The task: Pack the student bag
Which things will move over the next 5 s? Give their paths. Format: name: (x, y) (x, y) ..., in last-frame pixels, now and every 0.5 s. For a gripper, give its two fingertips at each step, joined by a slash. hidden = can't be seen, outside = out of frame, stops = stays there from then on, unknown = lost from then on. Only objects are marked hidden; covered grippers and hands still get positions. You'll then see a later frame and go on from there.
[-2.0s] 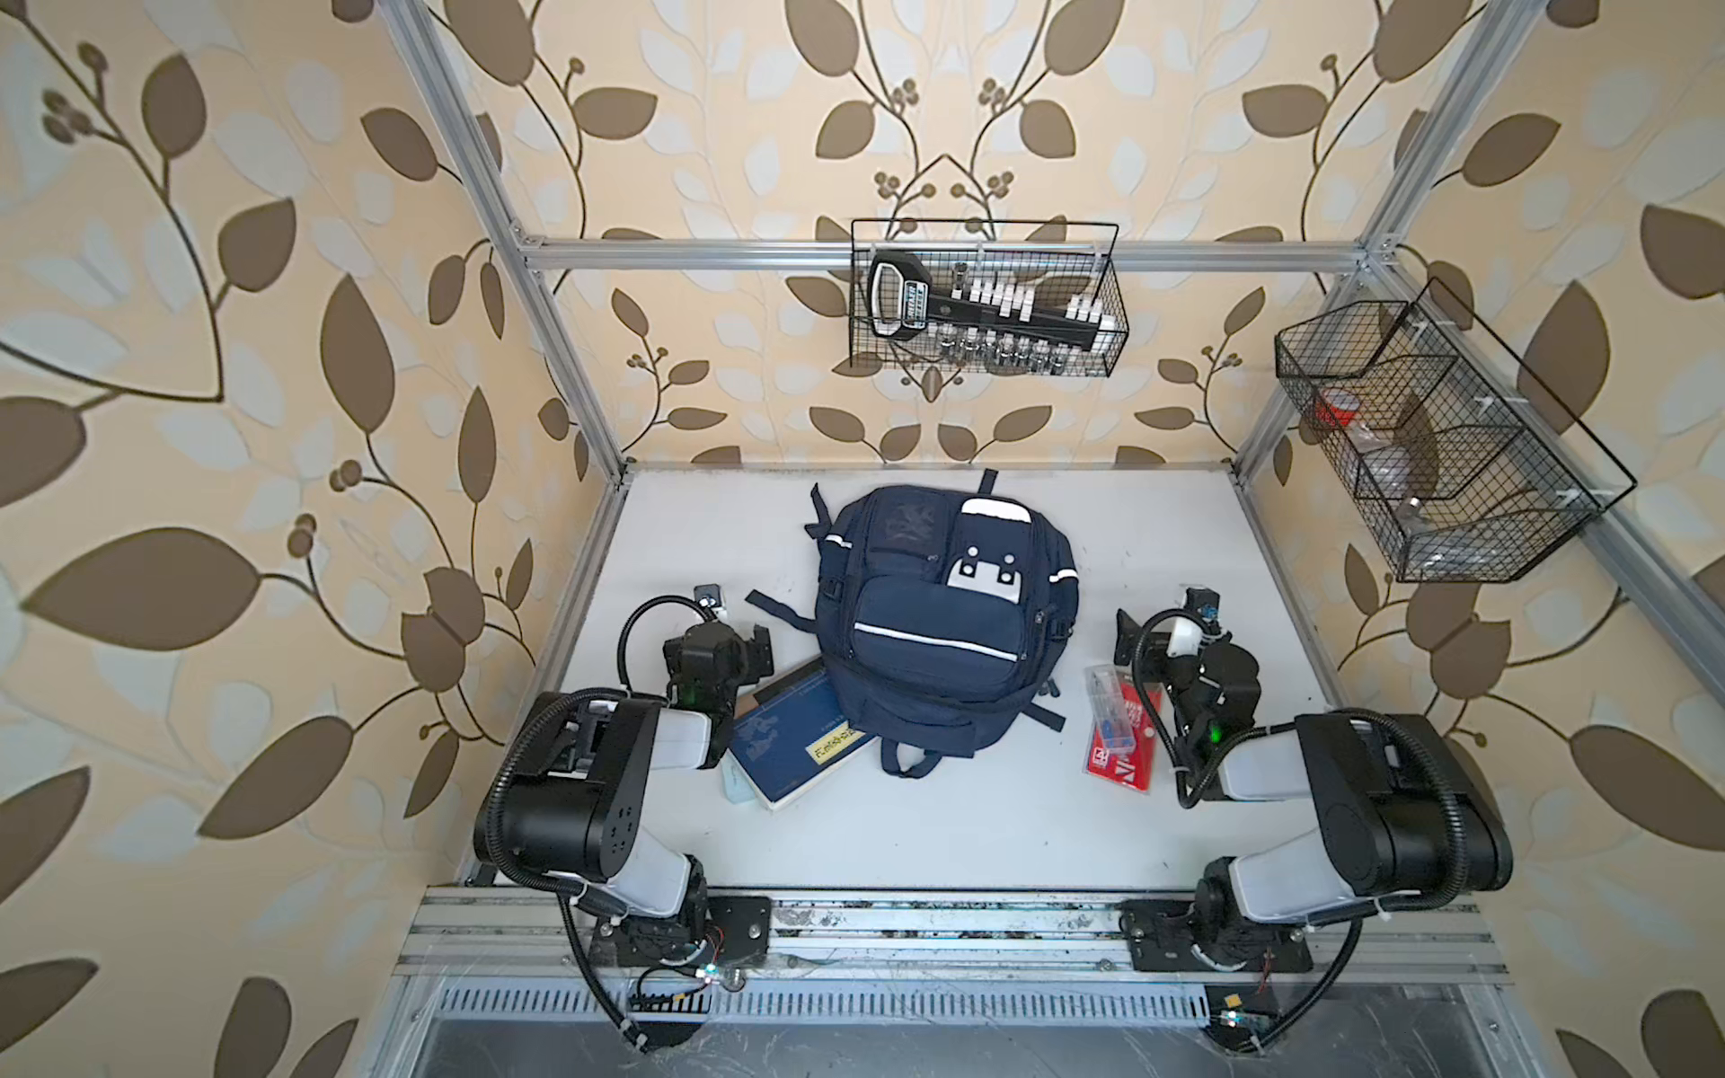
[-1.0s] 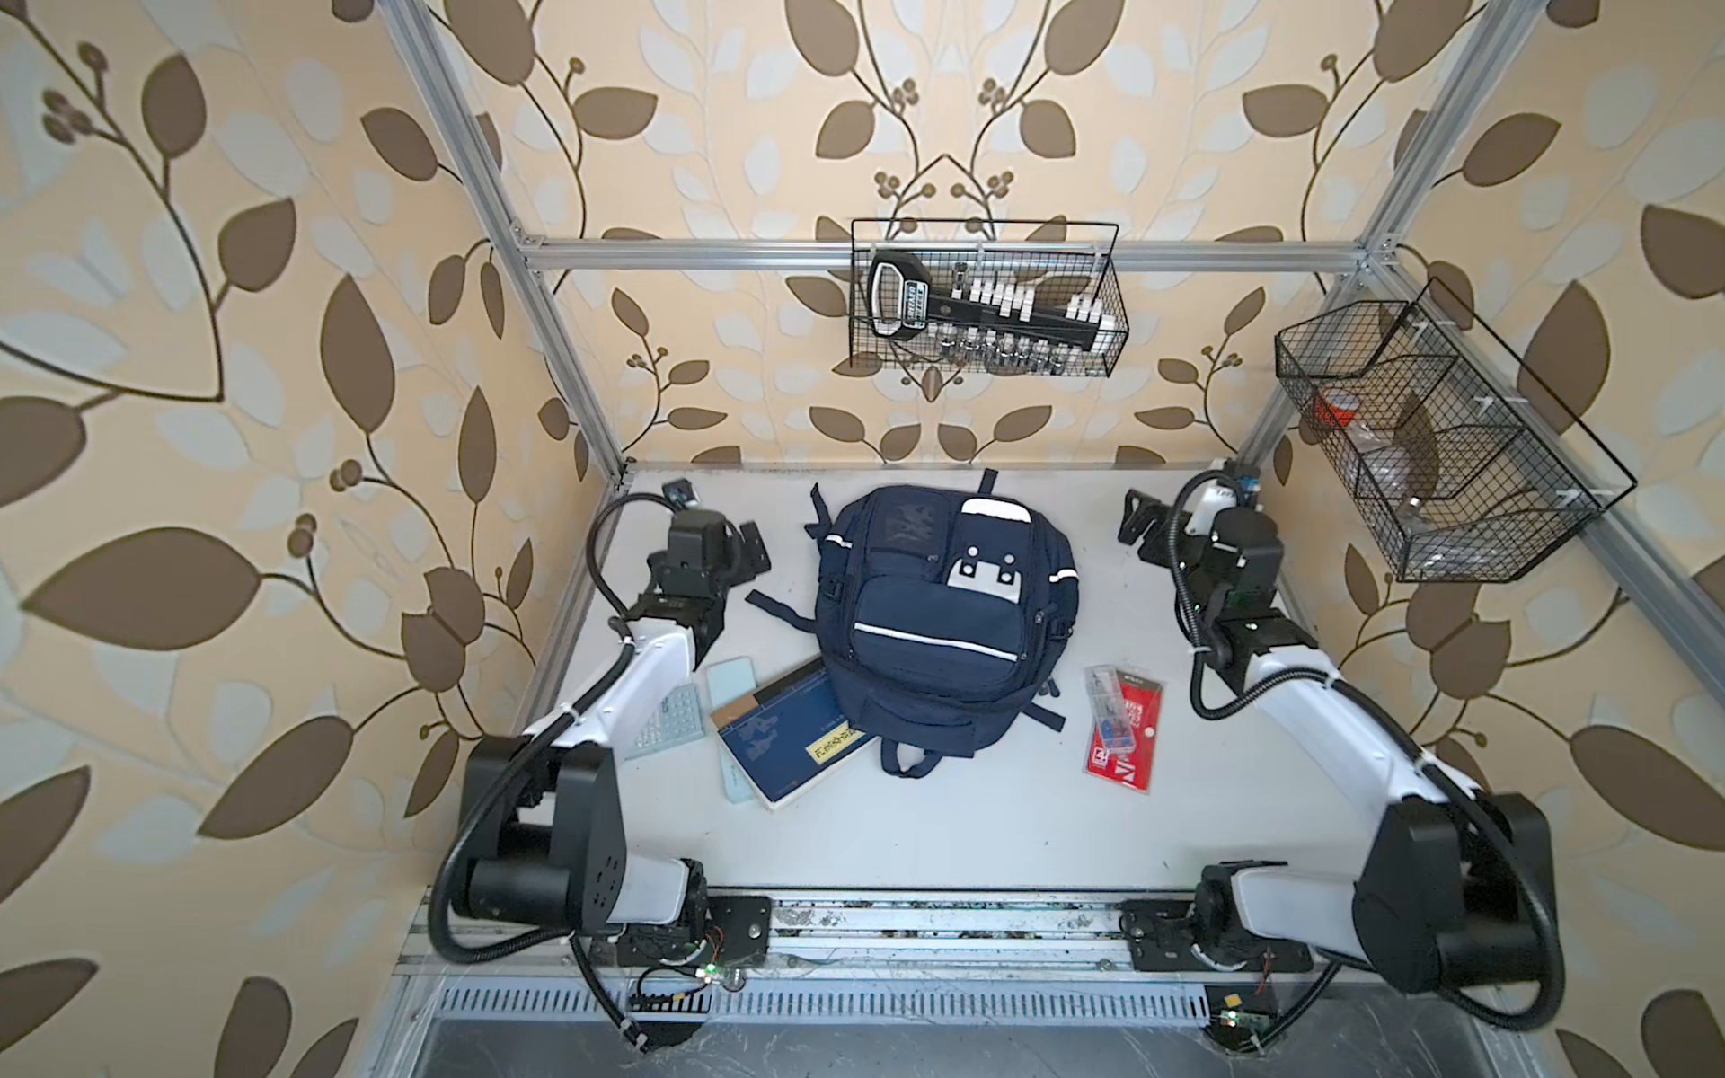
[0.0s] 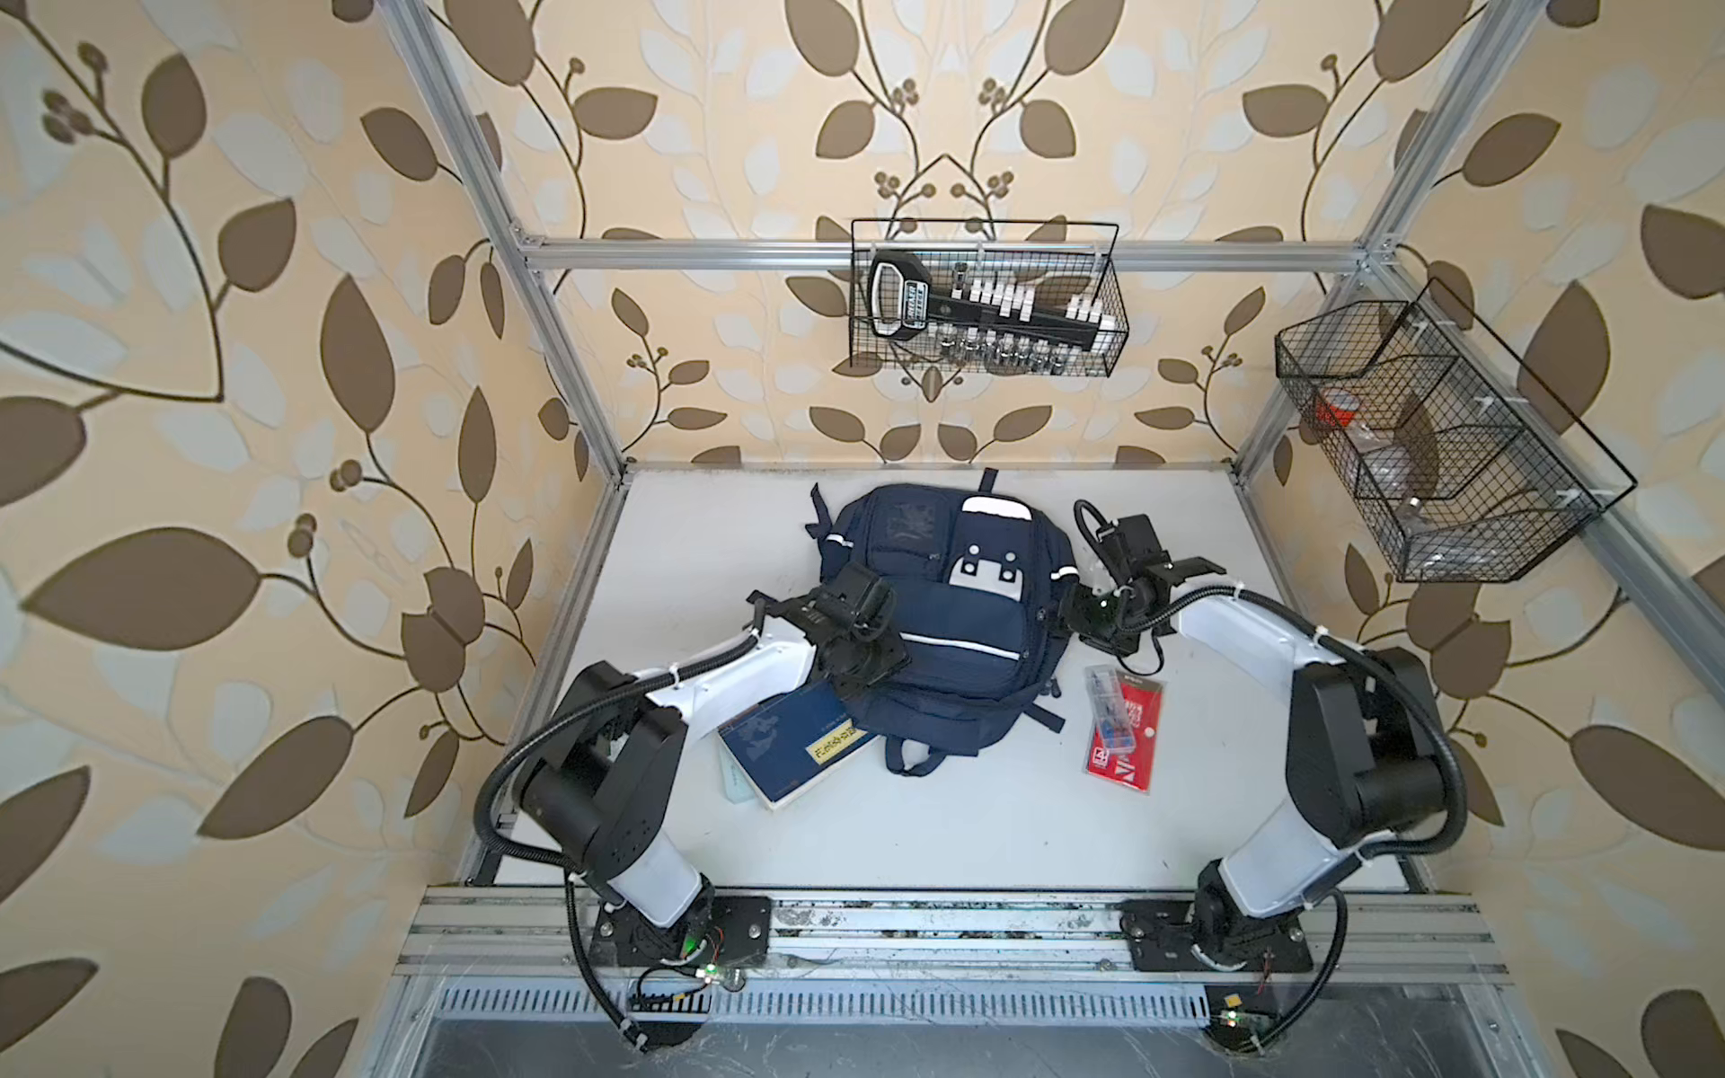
navy backpack: (943, 617) (950, 597) (949, 567) (947, 558) (945, 558) (943, 561) (944, 563) (958, 576) (970, 587) stops
robot's left gripper: (877, 680)/(907, 659) (884, 658)/(885, 657) (863, 566)/(879, 554) (954, 676)/(978, 677) (954, 660)/(971, 661) (952, 651)/(963, 651) (949, 644)/(951, 644) (938, 682)/(940, 683) (981, 713)/(983, 713) (982, 717)/(984, 717) (953, 707)/(955, 708)
robot's right gripper: (1050, 627)/(1083, 640) (1055, 622)/(1057, 622) (1036, 612)/(1038, 614) (1005, 619)/(1007, 622) (1004, 615)/(1006, 617) (1001, 613)/(1002, 615) (1002, 612)/(1004, 615) (1056, 602)/(1063, 611) (992, 646)/(1032, 686) (1006, 681)/(1011, 687) (1059, 640)/(1061, 641)

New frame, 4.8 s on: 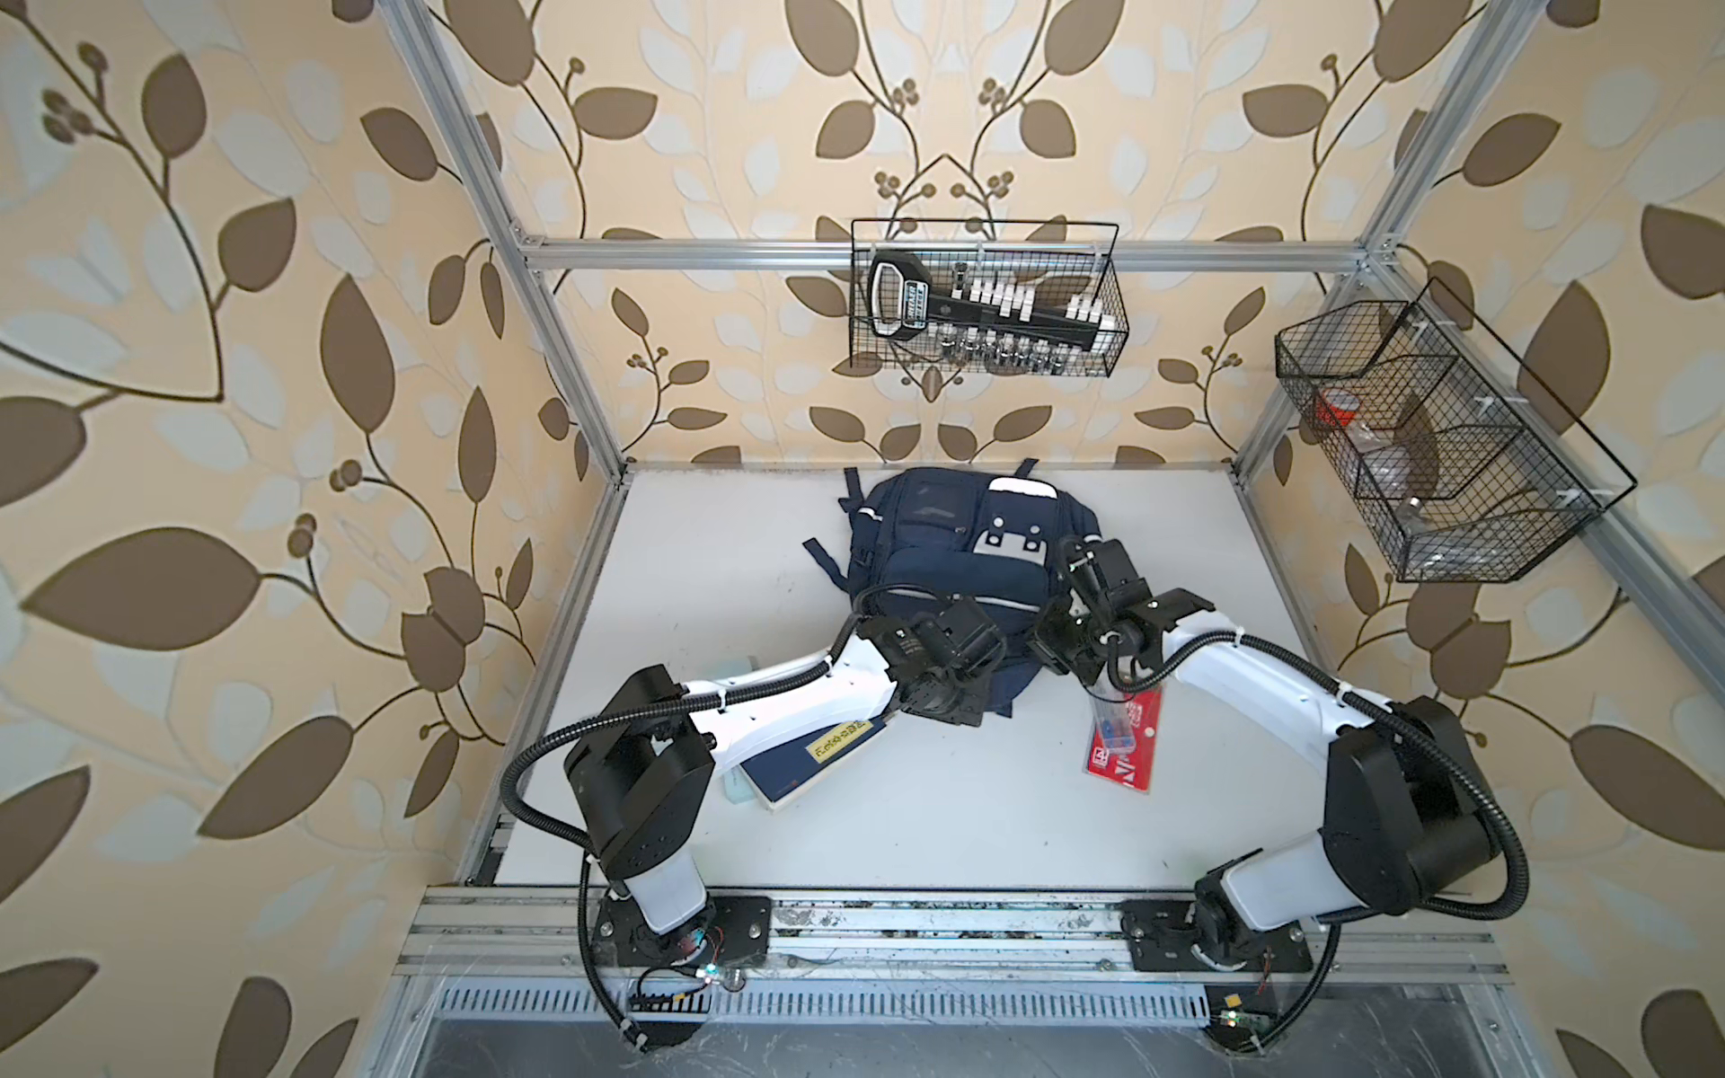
blue book with yellow label: (803, 733) (803, 733) (803, 733) (803, 733) (803, 733) (803, 733) (803, 733) (803, 733) (805, 736) (815, 741) (839, 748)
robot's left gripper: (962, 706)/(964, 706) (914, 702)/(916, 703) (976, 727)/(978, 728) (970, 724)/(972, 725) (968, 719)/(970, 719) (921, 691)/(924, 692) (888, 690)/(923, 691) (755, 677)/(805, 658) (750, 704)/(797, 685) (773, 731)/(812, 708) (789, 738)/(822, 713)
robot's right gripper: (1027, 651)/(1029, 652) (1077, 618)/(1102, 639) (1017, 657)/(1054, 690) (1039, 656)/(1076, 689) (1030, 692)/(1056, 715) (1048, 674)/(1049, 675) (1007, 641)/(1033, 656) (889, 726)/(933, 730) (841, 759)/(881, 772) (834, 710)/(869, 728) (864, 752)/(898, 770)

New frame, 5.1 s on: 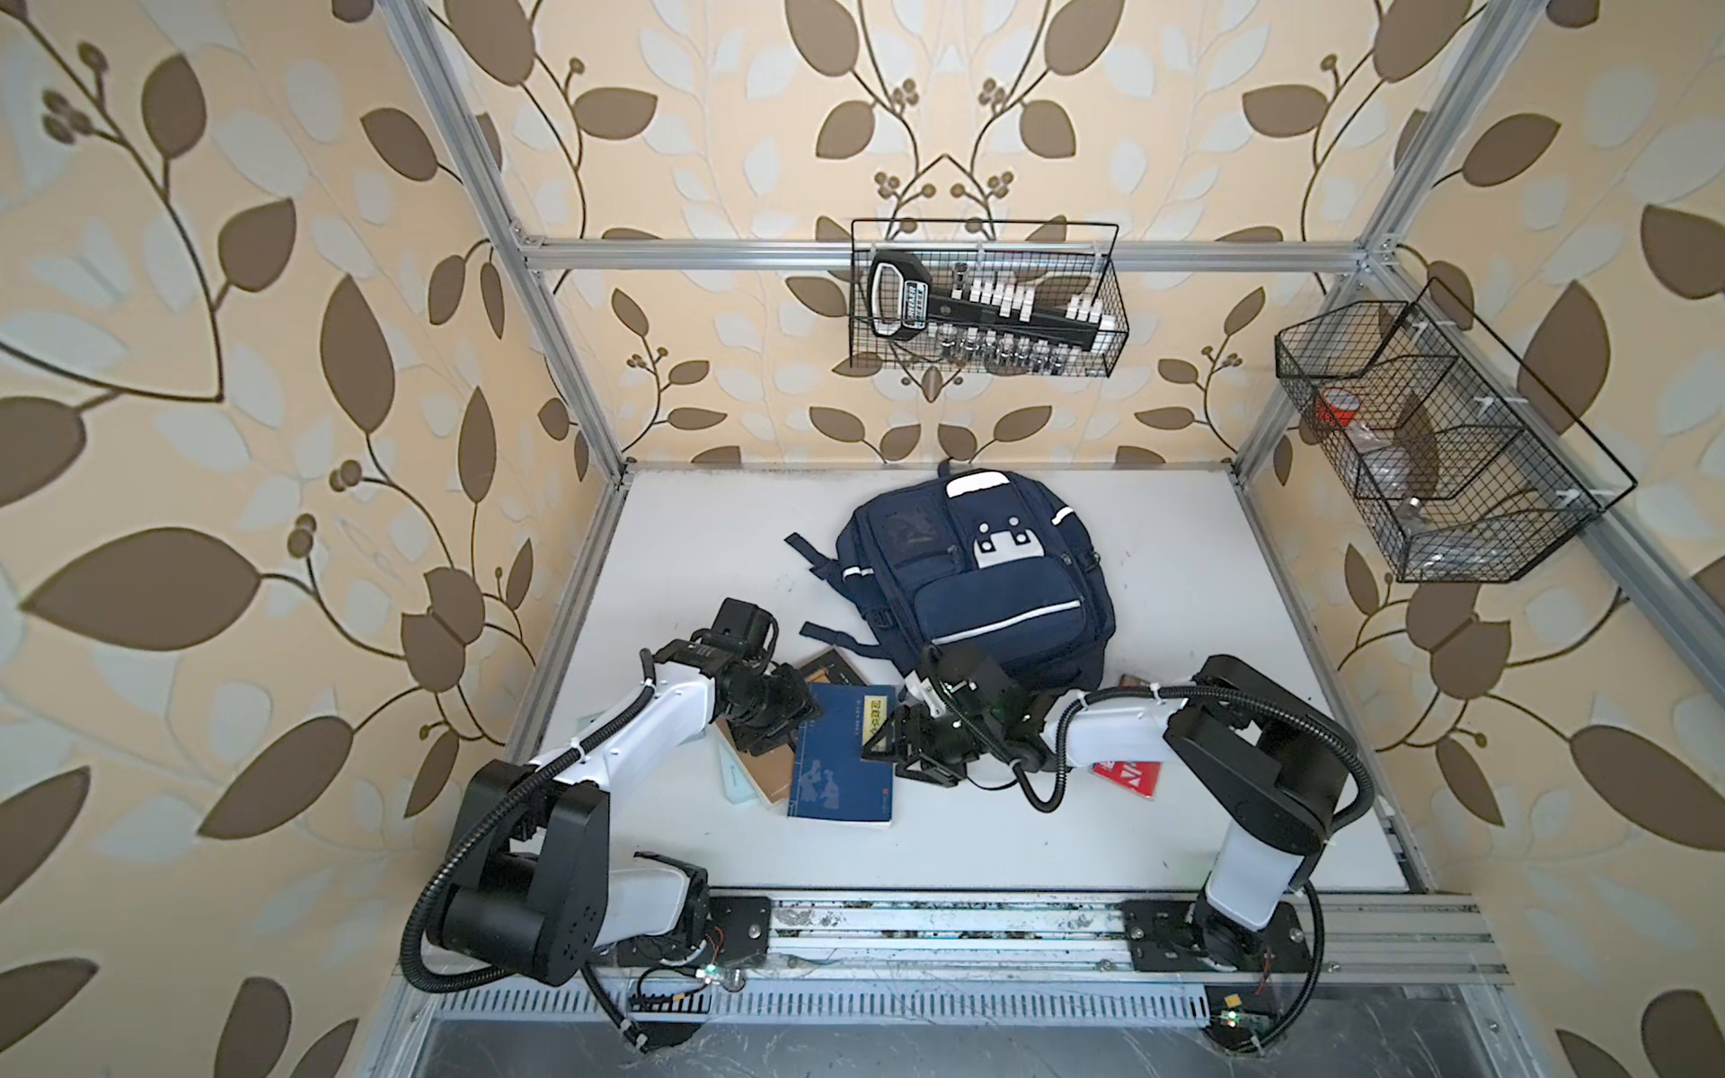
blue book with yellow label: (844, 749) (844, 744) (844, 739) (918, 695) (1103, 592) (1150, 600) (1162, 635) (1167, 633) (1140, 627) (1112, 644) (1063, 644)
robot's left gripper: (791, 737)/(822, 714) (797, 736)/(825, 714) (799, 736)/(827, 714) (797, 736)/(825, 715) (907, 615)/(948, 618) (991, 638)/(1027, 658) (1009, 639)/(1041, 665) (1018, 628)/(1019, 629) (1021, 577)/(1023, 578) (1018, 569)/(1019, 570) (1024, 562)/(1026, 563)
robot's right gripper: (864, 755)/(896, 773) (855, 756)/(880, 775) (856, 735)/(869, 744) (857, 735)/(859, 737) (1083, 577)/(1086, 580) (1174, 662)/(1177, 665) (1171, 661)/(1173, 665) (1170, 653)/(1173, 657) (1143, 627)/(1145, 630) (1116, 680)/(1118, 684) (1086, 635)/(1087, 638)

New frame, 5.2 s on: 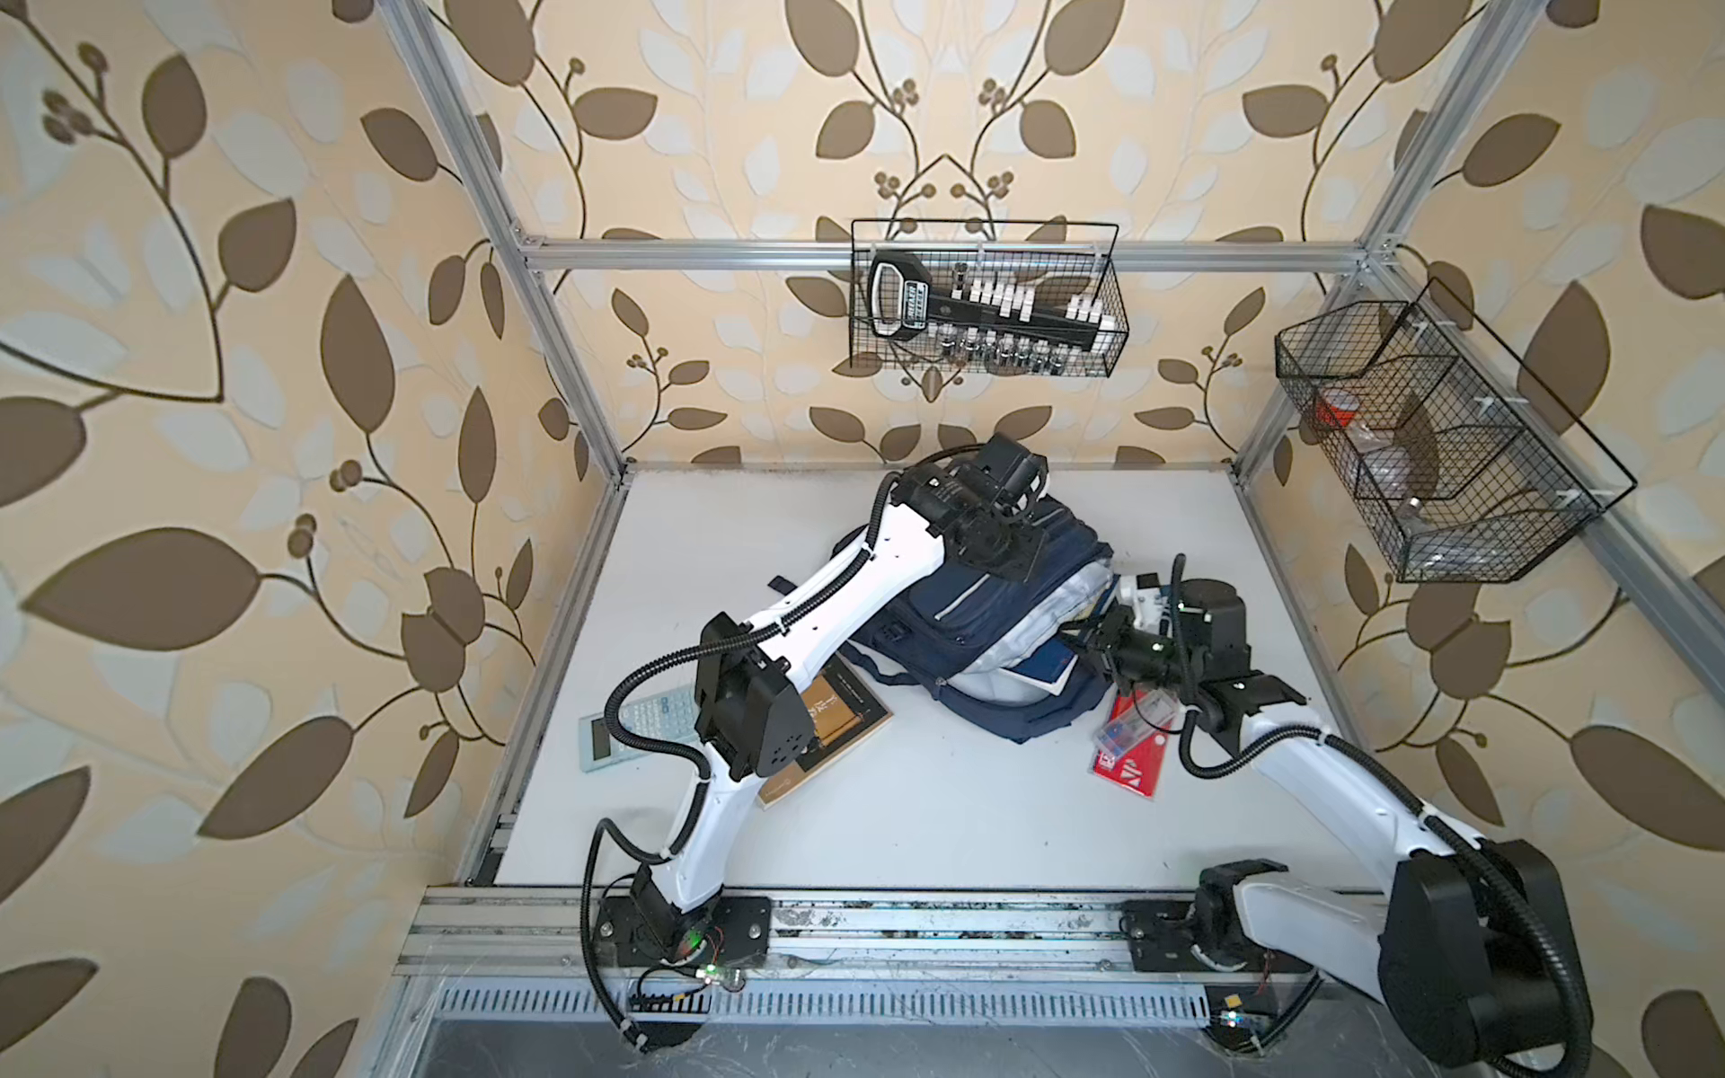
robot's left gripper: (1029, 565)/(1030, 565) (1021, 541)/(1022, 542) (991, 543)/(993, 543) (973, 556)/(996, 553) (809, 595)/(845, 581) (763, 687)/(796, 670) (746, 725)/(779, 707) (736, 693)/(772, 670) (702, 707)/(756, 665) (711, 723)/(767, 685) (748, 698)/(767, 679)
robot's right gripper: (1052, 631)/(1054, 634) (995, 586)/(999, 593) (1019, 579)/(1041, 605) (1031, 673)/(1062, 689) (882, 751)/(924, 752) (834, 765)/(873, 769) (814, 703)/(850, 711) (822, 704)/(859, 711) (802, 745)/(828, 752) (810, 745)/(817, 747) (816, 741)/(821, 743)

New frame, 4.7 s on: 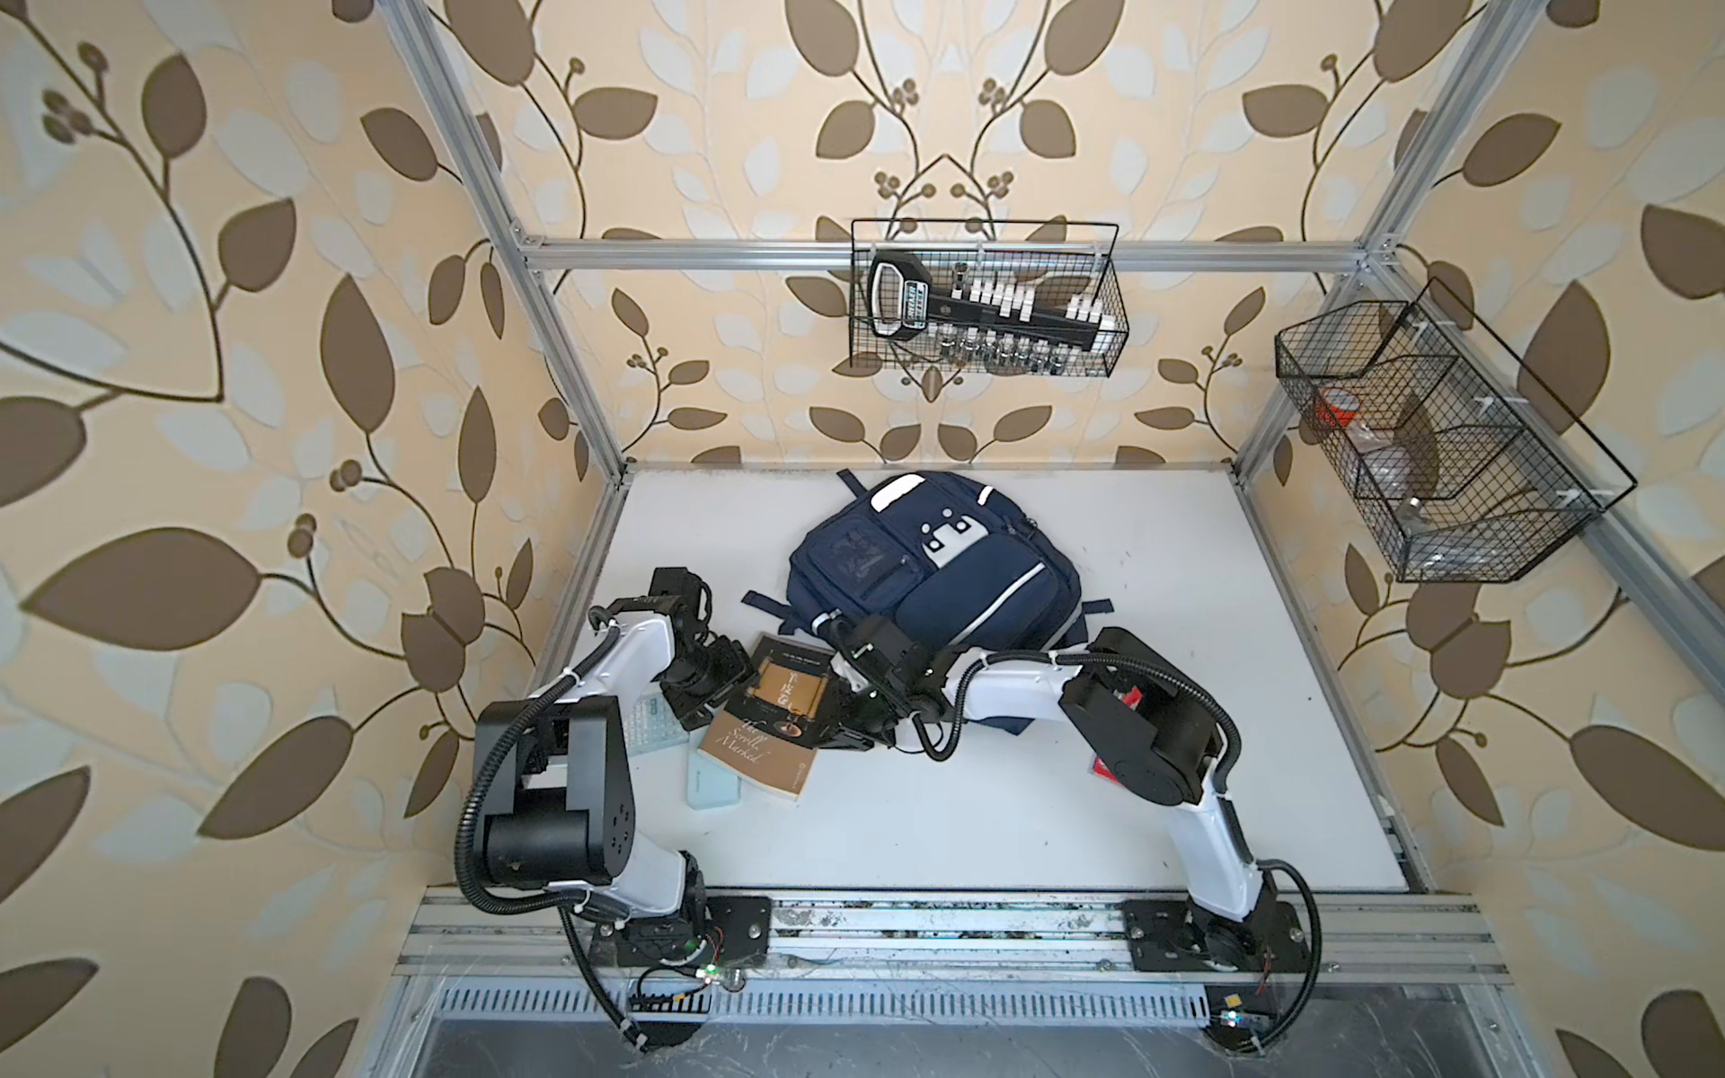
brown and black book: (771, 714) (789, 686) (816, 650) (882, 584) (943, 525) (964, 518) (970, 528) (1048, 581) (1171, 657) (1155, 663) (1091, 663)
robot's left gripper: (722, 718)/(762, 687) (772, 683)/(775, 680) (788, 614)/(791, 609) (872, 539)/(873, 536) (910, 513)/(909, 511) (914, 507)/(913, 505) (916, 522)/(915, 520) (865, 529)/(893, 519) (1001, 643)/(1045, 662) (1031, 647)/(1046, 655) (1038, 635)/(1038, 635)
robot's right gripper: (813, 742)/(819, 744) (816, 739)/(820, 741) (919, 566)/(955, 588) (949, 564)/(969, 590) (975, 577)/(974, 595) (1006, 569)/(986, 562) (1002, 569)/(999, 568) (1071, 548)/(1073, 552) (1174, 666)/(1180, 672) (1174, 671)/(1180, 677) (1153, 665)/(1158, 670)

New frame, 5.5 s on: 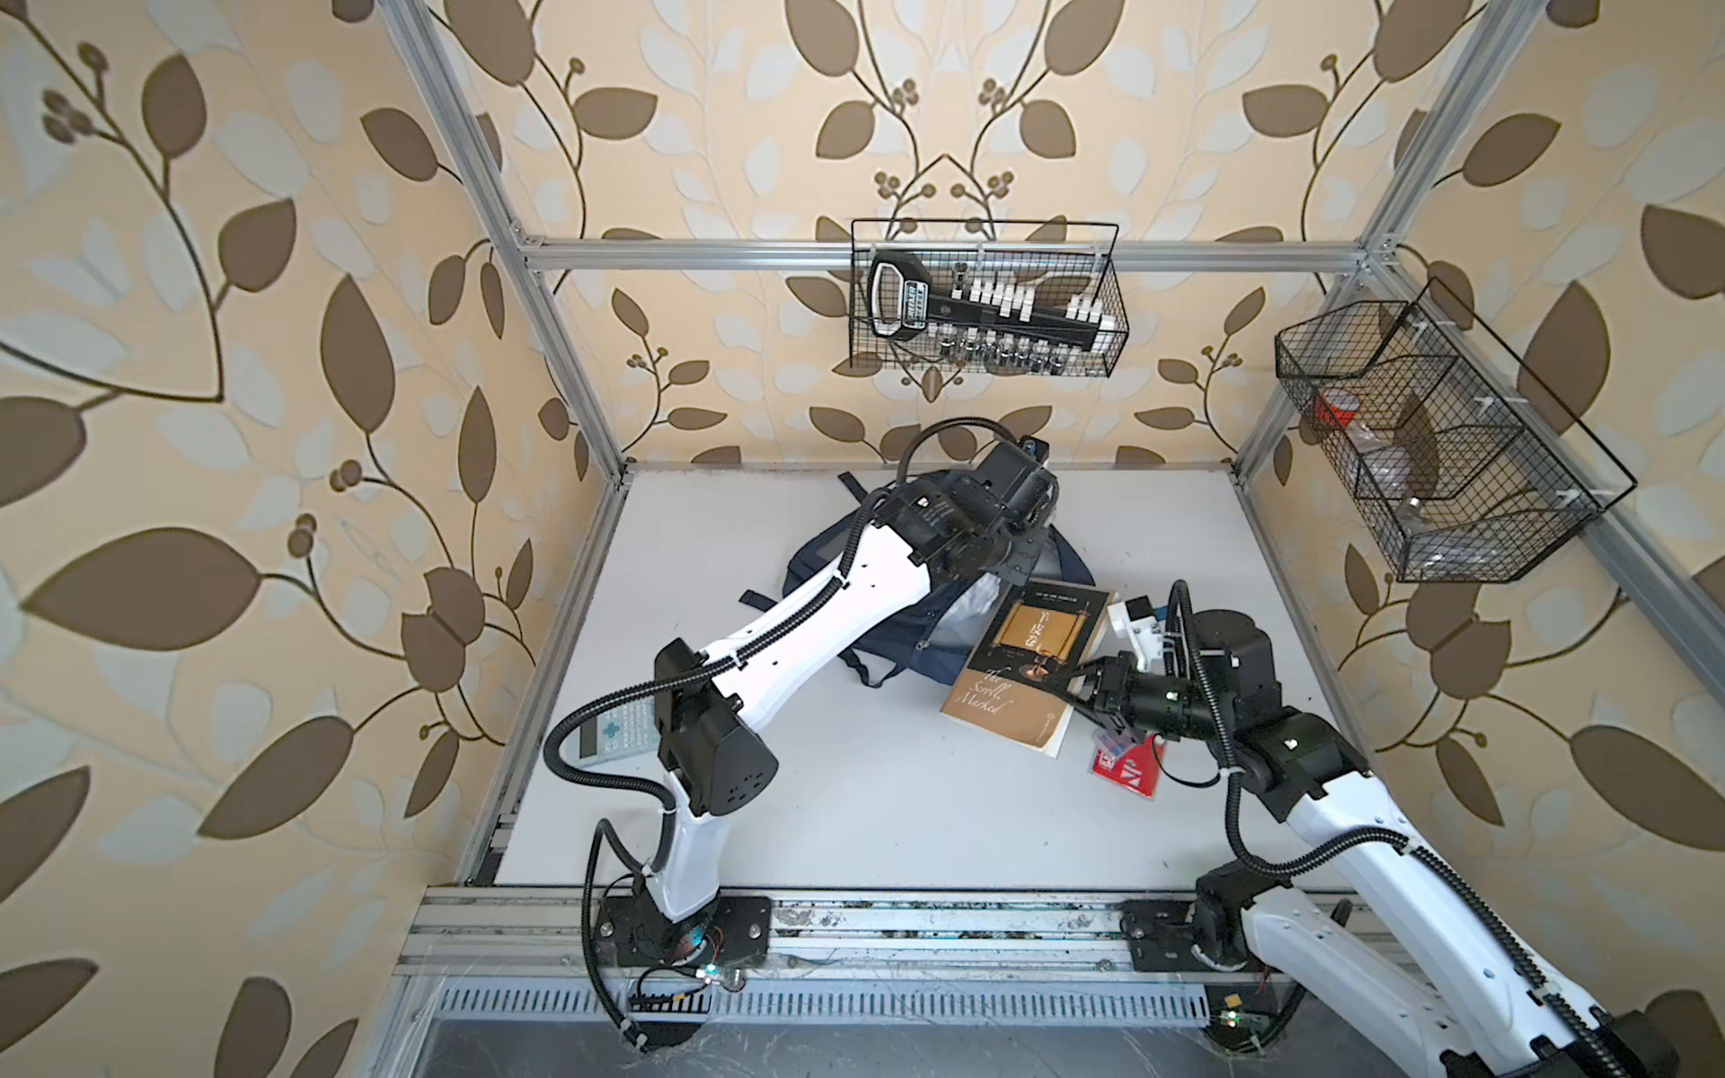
navy backpack: (941, 588) (938, 609) (934, 622) stops
brown and black book: (1027, 663) (991, 634) (962, 632) (957, 639) hidden hidden hidden hidden hidden hidden hidden
robot's left gripper: (1016, 544)/(1017, 544) (1012, 583)/(1012, 584) (1013, 588)/(1014, 588) (991, 607)/(991, 607) (919, 629)/(952, 621) (849, 708)/(874, 690) (876, 718)/(892, 702) (839, 732)/(864, 709) (845, 738)/(869, 715) stops
robot's right gripper: (1046, 683)/(1049, 687) (1016, 635)/(1019, 639) (946, 629)/(953, 636) (995, 647)/(1029, 667) (1001, 743)/(1024, 745) (890, 777)/(919, 772) (881, 773)/(900, 773) (866, 763)/(894, 766) (868, 736)/(882, 740) (890, 749)/(891, 749) (864, 743)/(897, 755)

